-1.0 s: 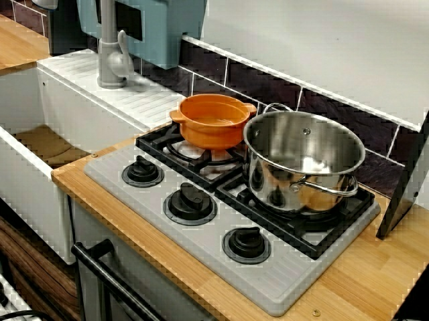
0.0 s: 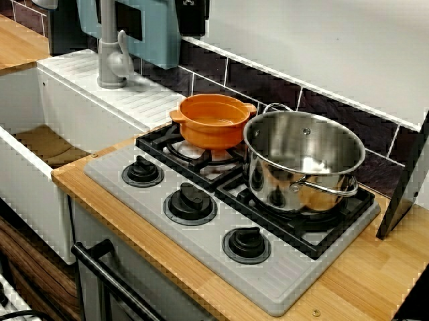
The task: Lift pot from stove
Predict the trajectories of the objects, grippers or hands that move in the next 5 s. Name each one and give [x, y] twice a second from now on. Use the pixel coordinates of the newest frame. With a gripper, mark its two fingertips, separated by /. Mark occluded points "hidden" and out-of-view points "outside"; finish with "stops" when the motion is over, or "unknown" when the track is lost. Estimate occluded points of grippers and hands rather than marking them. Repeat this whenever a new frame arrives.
small orange pot: [212, 121] [212, 121] [212, 121] [212, 121] [212, 121] [212, 121] [212, 121] [211, 120] [205, 118] [200, 115] [191, 95]
robot gripper: [192, 35]/[196, 20] [195, 63]/[199, 47] [194, 82]/[199, 67] [202, 96]/[206, 80] [209, 110]/[214, 94] [209, 120]/[214, 104] [208, 130]/[213, 114] [207, 138]/[212, 123] [203, 138]/[207, 127] [200, 138]/[201, 132] [192, 116]/[193, 111]

